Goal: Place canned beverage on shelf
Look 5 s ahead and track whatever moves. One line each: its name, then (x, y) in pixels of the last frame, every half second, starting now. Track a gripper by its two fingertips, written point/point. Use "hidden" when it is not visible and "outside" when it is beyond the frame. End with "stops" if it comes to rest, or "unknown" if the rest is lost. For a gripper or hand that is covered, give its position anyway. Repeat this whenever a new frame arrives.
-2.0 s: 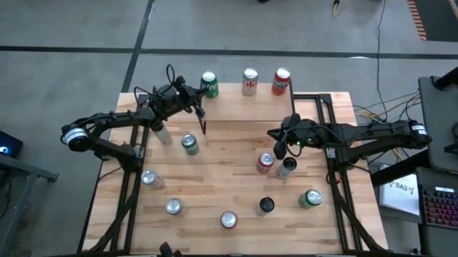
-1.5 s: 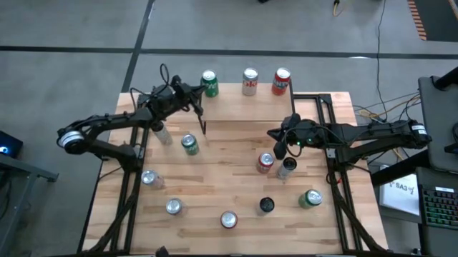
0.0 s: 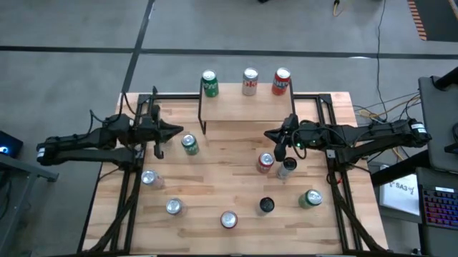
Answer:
robot's right gripper: (264, 133)/(264, 133) (263, 131)/(263, 130) (258, 138)/(258, 138) (265, 143)/(265, 143) (283, 160)/(283, 159) (287, 159)/(287, 159) (284, 161)/(285, 150) (290, 169)/(291, 153) (291, 174)/(291, 158) (290, 173)/(289, 157) (289, 171)/(289, 154)

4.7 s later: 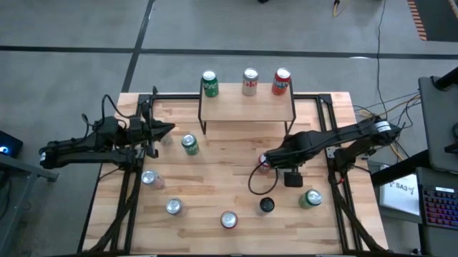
slim silver can with black top: (286, 168) (286, 168) (286, 168) (285, 167) (280, 157) (270, 134) (249, 132) (238, 134) (235, 135) (233, 137) (231, 137)
robot's left gripper: (176, 125)/(176, 125) (176, 125)/(176, 125) (176, 125)/(176, 125) (176, 125)/(176, 125) (181, 124)/(181, 124) (193, 123)/(193, 129) (204, 120)/(206, 137) (225, 124)/(227, 141) (235, 128)/(235, 143) (238, 132)/(238, 144) (238, 133)/(238, 145)
robot's right gripper: (289, 174)/(289, 158) (290, 171)/(289, 154) (287, 176)/(285, 160) (286, 174)/(286, 162) (291, 162)/(292, 150) (276, 138)/(279, 125) (249, 138)/(251, 124) (242, 140)/(243, 127) (239, 140)/(241, 127) (236, 144)/(238, 130) (238, 142)/(242, 124)

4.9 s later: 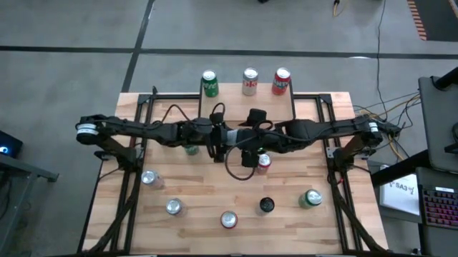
slim silver can with black top: (232, 137) (229, 139) (225, 142) (222, 146) (224, 147) (225, 147) (228, 143) (232, 135) (231, 124) (230, 113) (230, 103)
robot's left gripper: (238, 133)/(238, 144) (235, 136)/(234, 148) (222, 140)/(220, 153) (232, 142)/(231, 155) (238, 144)/(237, 157) (238, 142)/(236, 158) (239, 142)/(236, 161) (223, 128)/(224, 148) (207, 125)/(209, 143) (199, 125)/(201, 142) (201, 125)/(203, 143)
robot's right gripper: (237, 143)/(240, 125) (244, 138)/(248, 119) (240, 147)/(243, 127) (227, 154)/(231, 134) (222, 154)/(225, 136) (222, 151)/(225, 137) (224, 148)/(227, 134) (229, 139)/(233, 126) (227, 113)/(233, 102) (225, 101)/(232, 92) (225, 99)/(233, 90)

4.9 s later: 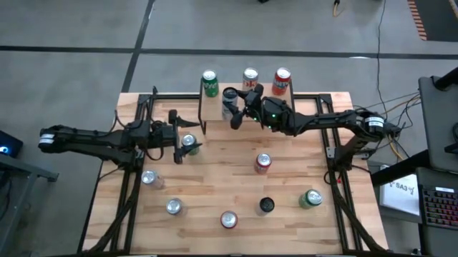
robot's right gripper: (225, 99)/(232, 90) (225, 97)/(233, 89) (226, 97)/(234, 89) (226, 98)/(234, 90) (225, 99)/(235, 89) (225, 98)/(235, 88) (224, 92)/(234, 81) (226, 109)/(232, 96) (240, 116)/(241, 113) (237, 109)/(237, 109) (237, 105)/(237, 105)

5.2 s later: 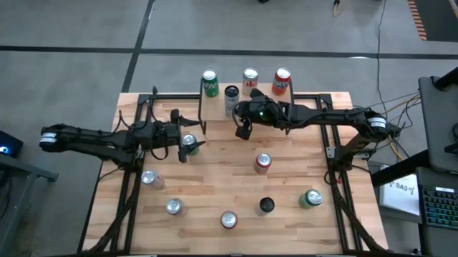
slim silver can with black top: (232, 101) (232, 101) (232, 96) (232, 95) (232, 94) (231, 93) (230, 93) (230, 93) (230, 90) stops
robot's right gripper: (234, 111)/(234, 111) (232, 105)/(232, 105) (233, 100)/(233, 100) (234, 97)/(234, 97) (239, 99)/(239, 99) (237, 96)/(237, 96) (235, 101)/(235, 101) (226, 100)/(226, 99) (228, 96)/(228, 96) (229, 100)/(229, 100) (233, 97)/(234, 96)

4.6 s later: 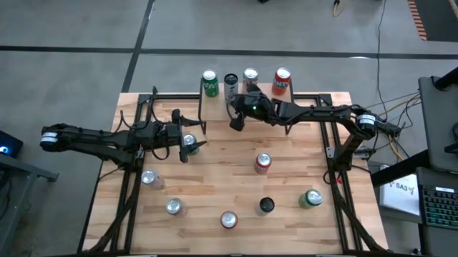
robot's left gripper: (204, 123)/(207, 140) (204, 123)/(207, 140) (204, 123)/(207, 140) (204, 123)/(207, 140) (204, 123)/(207, 140) (204, 123)/(207, 140) (204, 123)/(207, 140) (205, 129)/(206, 146) (206, 133)/(206, 151) (213, 136)/(212, 154) (222, 138)/(221, 156)
robot's right gripper: (231, 102)/(231, 102) (233, 95)/(234, 95) (234, 95)/(234, 95) (234, 95)/(234, 95) (233, 98)/(234, 98) (231, 110)/(231, 110) (231, 124)/(231, 124) (235, 138)/(235, 138) (243, 150)/(243, 150) (256, 163)/(257, 162) (269, 168)/(269, 168)

